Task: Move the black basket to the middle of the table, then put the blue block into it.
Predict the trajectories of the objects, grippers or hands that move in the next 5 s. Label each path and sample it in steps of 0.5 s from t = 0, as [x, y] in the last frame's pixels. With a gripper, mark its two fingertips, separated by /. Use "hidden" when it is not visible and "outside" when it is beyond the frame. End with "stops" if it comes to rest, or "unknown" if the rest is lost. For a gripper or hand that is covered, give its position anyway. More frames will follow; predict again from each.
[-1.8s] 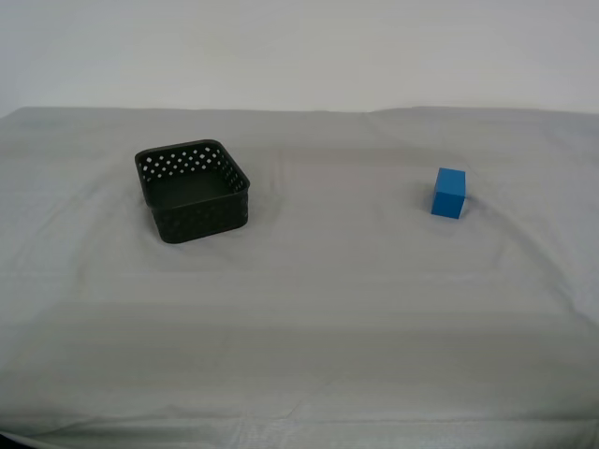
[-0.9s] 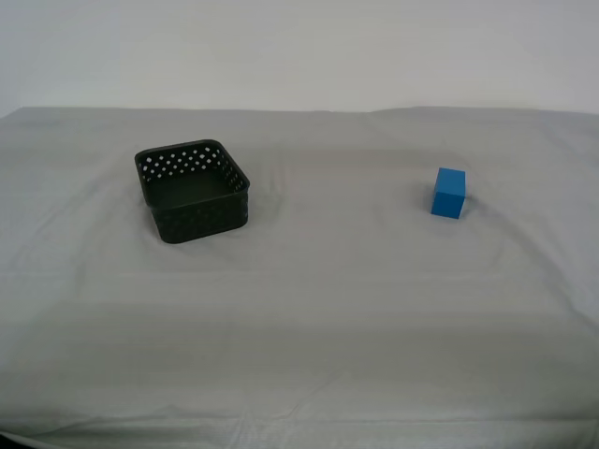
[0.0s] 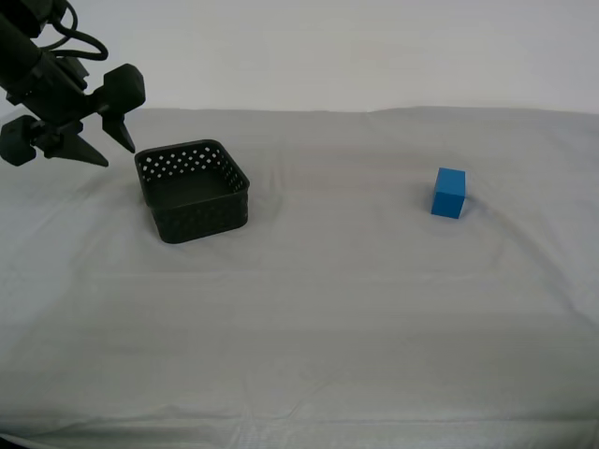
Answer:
black perforated basket: [193, 191] [193, 191] [193, 191] [191, 194] [216, 178] [261, 163] [304, 186] [303, 198] [304, 206] stops
left gripper: [108, 165]/[134, 152] [110, 166]/[147, 151] [123, 195]/[160, 183] [139, 202]/[155, 198] [171, 179]/[176, 177] [218, 162]/[223, 160] [262, 179]/[268, 177] [264, 140]/[291, 135] [261, 93]/[310, 87] [235, 78]/[283, 78] [222, 70]/[269, 73]
right gripper: outside outside outside outside outside outside outside outside [546, 72]/[554, 78] [470, 134]/[503, 146] [438, 183]/[479, 190]

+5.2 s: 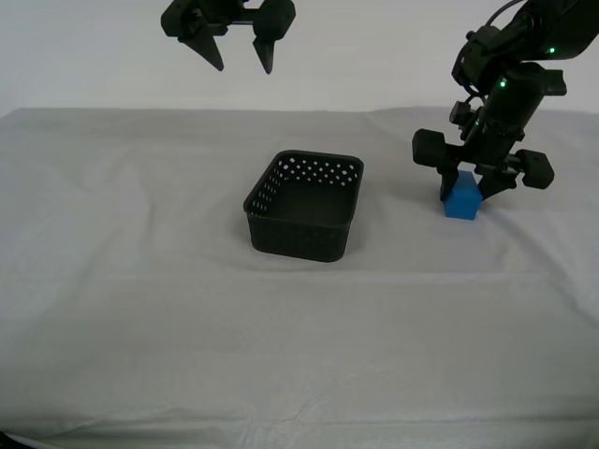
blue block: [462, 195] [446, 154] [336, 114] [314, 170] [299, 205] stops
left gripper: [222, 70]/[269, 74] [217, 66]/[264, 72] [111, 61]/[160, 64] [101, 63]/[151, 65] [95, 64]/[145, 65] stops
right gripper: [443, 200]/[480, 200] [426, 158]/[466, 159] [314, 122]/[360, 124] [299, 119]/[345, 129] [290, 118]/[334, 132] stops

